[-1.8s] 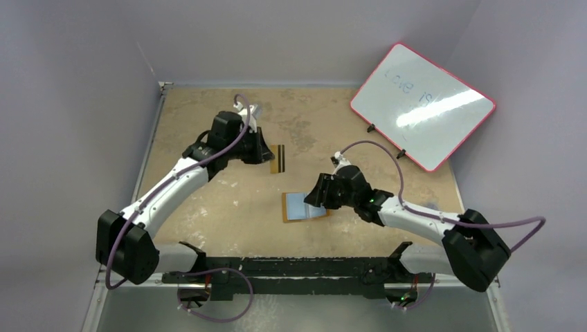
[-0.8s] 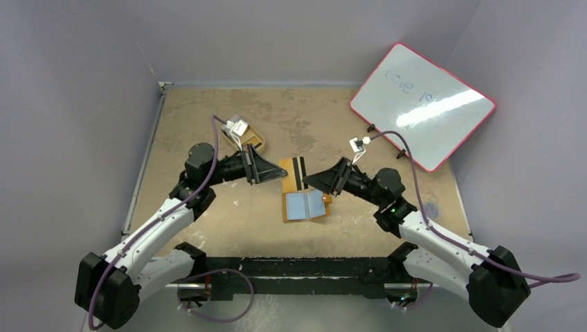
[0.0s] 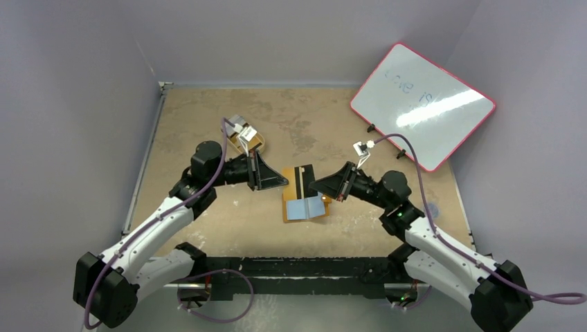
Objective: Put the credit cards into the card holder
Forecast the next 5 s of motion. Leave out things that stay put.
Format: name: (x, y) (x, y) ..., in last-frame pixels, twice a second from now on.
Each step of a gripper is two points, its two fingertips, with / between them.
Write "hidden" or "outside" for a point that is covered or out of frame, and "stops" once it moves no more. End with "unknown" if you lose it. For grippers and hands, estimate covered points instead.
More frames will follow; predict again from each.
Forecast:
gold card with black stripe: (293, 183) (283, 185) (296, 199) (301, 201) (304, 205) (306, 205) (309, 204) (310, 204) (312, 203) (316, 202) (317, 201)
black card: (307, 181) (311, 188) (323, 201) (326, 201) (326, 201) (326, 201) (327, 201) (331, 198) (338, 198) stops
robot's left gripper: (287, 180)/(287, 180) (279, 183)/(280, 183) (293, 197)/(294, 197) (299, 198)/(299, 198) (299, 202)/(299, 202) (301, 203)/(301, 202) (303, 201)/(304, 201) (306, 200)/(307, 200) (307, 200)/(308, 199) (311, 199)/(312, 199) (314, 198)/(315, 198)
robot's right gripper: (309, 184)/(309, 184) (314, 190)/(314, 190) (325, 201)/(325, 201) (328, 202)/(328, 202) (328, 202)/(328, 202) (328, 202)/(328, 202) (328, 202)/(328, 202) (331, 201)/(331, 201) (340, 199)/(340, 199) stops

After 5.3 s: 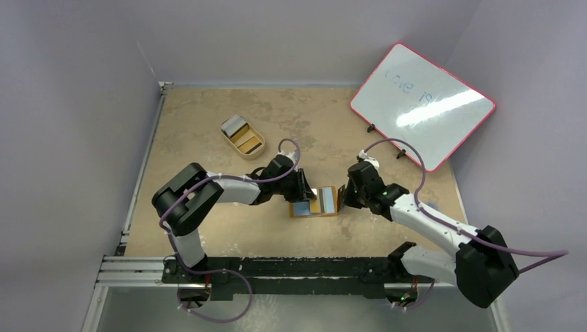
black card: (341, 198) (340, 198) (338, 197) (338, 197) (338, 197) (338, 197) (338, 197) (339, 193) (330, 190) (317, 192) (314, 197)
robot's left gripper: (311, 198)/(315, 197) (310, 198)/(315, 197) (310, 195)/(317, 194) (302, 191)/(310, 191) (306, 191)/(315, 191) (308, 193)/(318, 192) (315, 197)/(324, 195) (307, 192)/(318, 190) (283, 189)/(290, 188) (280, 204)/(283, 204) (286, 208)/(287, 208)
robot's right gripper: (342, 199)/(342, 199) (341, 197)/(341, 197) (339, 198)/(339, 198) (339, 198)/(339, 198) (339, 198)/(339, 198) (339, 198)/(339, 198) (338, 199)/(338, 199) (341, 199)/(341, 199) (328, 186)/(328, 186) (319, 193)/(319, 193) (316, 198)/(316, 198)

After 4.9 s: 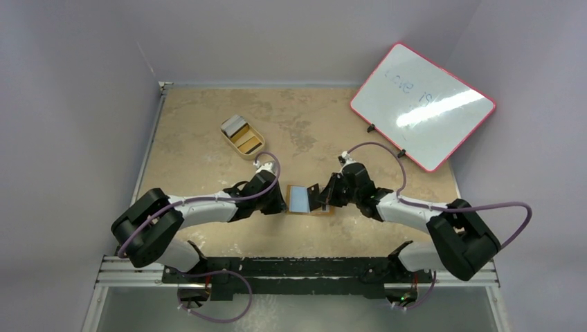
black card: (315, 197) (312, 195) (311, 197) (315, 199) (318, 199) (310, 201) (307, 200) (304, 201) stops
robot's left gripper: (285, 207)/(287, 207) (288, 209)/(289, 209) (288, 208)/(289, 208) (288, 208)/(289, 208) (289, 203)/(291, 202) (291, 202)/(293, 201) (286, 198)/(288, 197) (288, 195)/(291, 194) (286, 195)/(291, 194) (286, 198)/(288, 197) (286, 193)/(287, 193)
robot's right gripper: (317, 198)/(317, 198) (314, 197)/(314, 197) (312, 198)/(312, 198) (317, 199)/(324, 201) (319, 198)/(326, 200) (310, 204)/(315, 204) (306, 198)/(315, 199) (302, 196)/(309, 197) (298, 197)/(304, 197) (301, 199)/(309, 198) (299, 196)/(304, 196)

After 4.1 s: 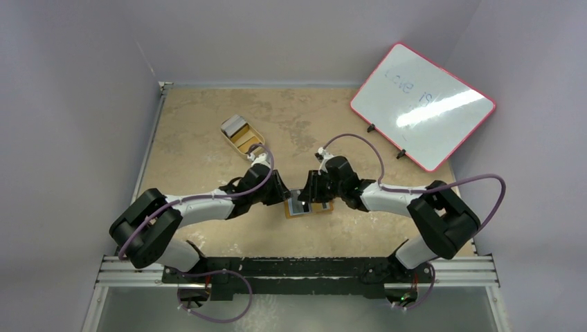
robot's left gripper: (286, 195)/(291, 194) (286, 198)/(287, 198) (285, 191)/(286, 191) (288, 185)/(294, 184) (289, 192)/(297, 190) (289, 192)/(297, 191) (292, 195)/(300, 193) (295, 195)/(303, 192) (287, 197)/(296, 194) (292, 195)/(301, 192) (301, 195)/(308, 191)
robot's right gripper: (298, 198)/(304, 197) (301, 198)/(309, 198) (299, 197)/(304, 197) (307, 193)/(313, 194) (309, 199)/(313, 200) (307, 199)/(311, 199) (306, 197)/(308, 198) (306, 197)/(308, 197) (306, 197)/(307, 197) (306, 197)/(307, 197) (311, 198)/(314, 198)

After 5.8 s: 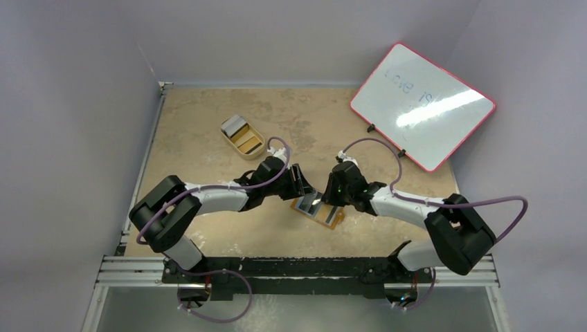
robot's left gripper: (305, 193)/(314, 191) (297, 194)/(307, 192) (300, 193)/(310, 192) (297, 195)/(307, 194) (301, 194)/(311, 192) (298, 194)/(308, 192) (298, 193)/(308, 191) (300, 195)/(310, 194) (305, 194)/(314, 192) (312, 195)/(320, 194) (319, 197)/(320, 197)

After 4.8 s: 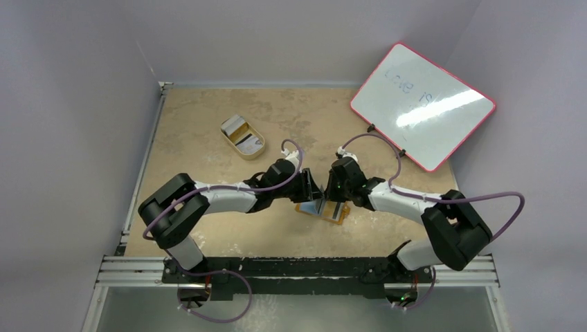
black card: (321, 201) (314, 199) (309, 195) stops
orange card holder with clear sleeves: (323, 205) (320, 203) (302, 197) (295, 194) stops
robot's left gripper: (318, 197)/(324, 196) (308, 195)/(309, 195) (297, 188)/(300, 188) (303, 188)/(312, 189) (257, 140)/(271, 141) (237, 126)/(255, 133) (225, 121)/(242, 130) (226, 122)/(241, 131) (228, 122)/(237, 128) stops
robot's right gripper: (325, 194)/(327, 194) (322, 188)/(327, 189) (321, 186)/(325, 186) (321, 184)/(327, 184) (321, 178)/(327, 178) (320, 174)/(326, 174) stops

